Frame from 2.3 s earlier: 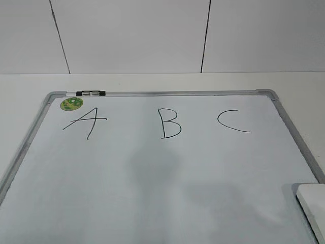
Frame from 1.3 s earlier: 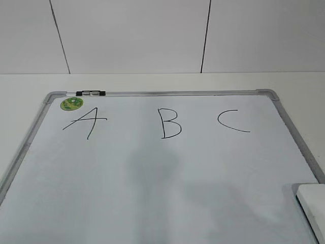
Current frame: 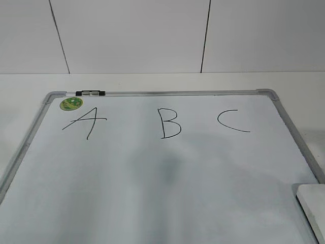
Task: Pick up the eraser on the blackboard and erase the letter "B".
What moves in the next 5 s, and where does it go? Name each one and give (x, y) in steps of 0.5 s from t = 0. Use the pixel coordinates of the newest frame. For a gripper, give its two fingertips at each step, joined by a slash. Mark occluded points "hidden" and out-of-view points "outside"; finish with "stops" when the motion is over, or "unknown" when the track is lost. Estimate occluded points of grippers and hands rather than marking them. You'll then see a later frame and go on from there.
left gripper: outside outside outside (12, 152)/(0, 151) (14, 156)/(1, 155) (16, 161)/(4, 161) (17, 164)/(7, 164) stops

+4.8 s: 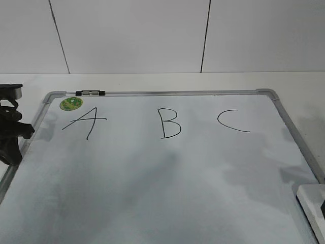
white eraser: (323, 216) (323, 216) (323, 216) (323, 216) (323, 216) (323, 216) (324, 216) (324, 217) (324, 205) (320, 169) (281, 123)
right gripper: (324, 220)/(324, 217) outside outside (321, 225)/(324, 222) (313, 232)/(324, 229) (310, 232)/(324, 229) (311, 233)/(324, 230) (313, 235)/(324, 231) (313, 221)/(324, 217) (306, 180)/(324, 175) (264, 130)/(294, 121)

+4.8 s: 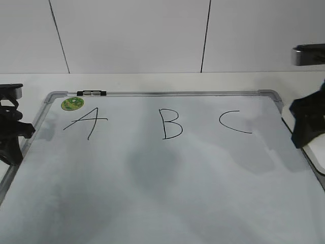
white eraser: (315, 139) (233, 101) (186, 103) (176, 126) stops
right gripper: (298, 147)/(324, 142) (214, 106)/(249, 93) (170, 107)/(202, 99) (161, 131)/(191, 121) (164, 131)/(193, 118) (164, 130)/(192, 118) (164, 129)/(190, 119) (164, 129)/(190, 118) (164, 129)/(189, 117) (164, 131)/(190, 118) (164, 133)/(191, 119)

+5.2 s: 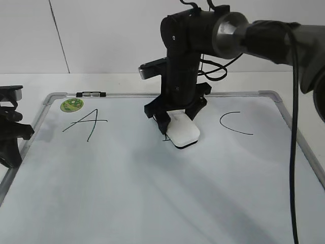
white eraser: (176, 126) (176, 126) (176, 126) (168, 130) (160, 134) (165, 131) (186, 121) (177, 124) (148, 134) (147, 125) (177, 108)
right gripper: (164, 134)/(191, 120) (161, 130)/(187, 117) (161, 131)/(187, 118) (152, 133)/(180, 121) (145, 138)/(172, 125) (150, 135)/(178, 122) (172, 124)/(199, 113) (163, 127)/(190, 115) (134, 140)/(161, 125) (132, 129)/(160, 118) (162, 109)/(189, 104)

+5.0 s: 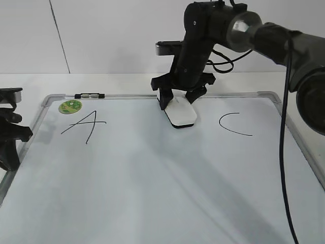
white eraser: (177, 108) (167, 112) (158, 116) (170, 115) (193, 101) (216, 82) (279, 116) (296, 136) (293, 143) (293, 146) (293, 145)
right gripper: (162, 109)/(189, 104) (153, 114)/(180, 107) (144, 119)/(171, 110) (155, 117)/(182, 108) (177, 102)/(207, 94) (198, 82)/(231, 73) (257, 117)/(295, 108) (274, 138)/(313, 129) (273, 144)/(310, 138) (273, 148)/(309, 142) (273, 147)/(309, 141)

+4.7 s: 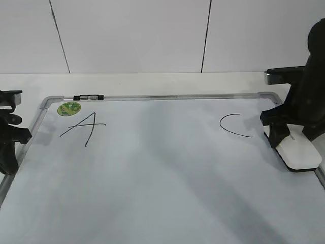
left gripper: (13, 174)/(5, 174) (13, 174)/(5, 174) (13, 174)/(5, 174) (13, 174)/(5, 174) (13, 174)/(4, 174) (19, 163)/(0, 160) outside outside outside outside outside
right gripper: (273, 147)/(309, 141) (273, 147)/(309, 141) (274, 148)/(308, 143) (272, 121)/(305, 118) (269, 93)/(301, 92) (276, 71)/(310, 71) (317, 40)/(324, 41) outside outside outside outside

